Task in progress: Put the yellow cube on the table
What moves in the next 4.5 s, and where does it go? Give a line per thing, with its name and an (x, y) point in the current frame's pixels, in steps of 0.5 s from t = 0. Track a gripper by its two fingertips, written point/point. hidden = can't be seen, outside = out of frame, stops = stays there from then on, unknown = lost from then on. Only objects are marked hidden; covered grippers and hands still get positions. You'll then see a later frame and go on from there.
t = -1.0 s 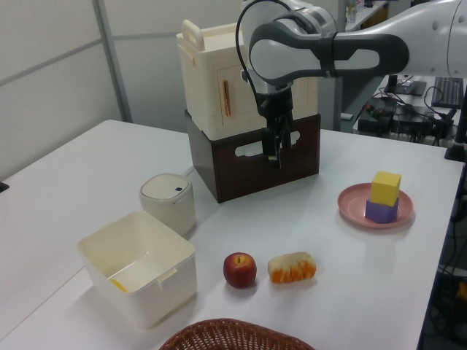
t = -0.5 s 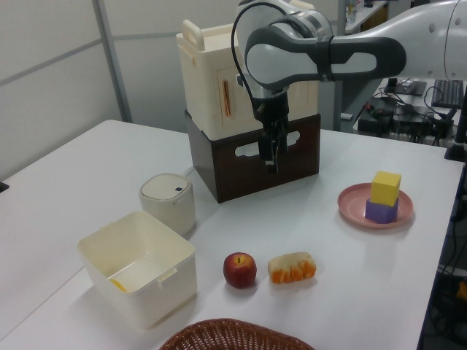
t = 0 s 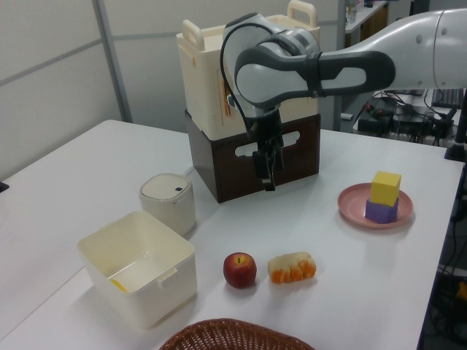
yellow cube: (385, 188) (385, 188) (385, 188) (385, 188) (385, 188) (385, 188) (385, 188) (383, 187) (358, 173) (308, 195)
gripper: (279, 168)/(271, 188) (279, 191)/(272, 212) (281, 206)/(275, 228) (328, 158)/(319, 179) (347, 125)/(335, 143) (380, 142)/(370, 160) (392, 162)/(385, 178) (388, 178)/(383, 190) (362, 160)/(359, 169) (299, 181)/(292, 190)

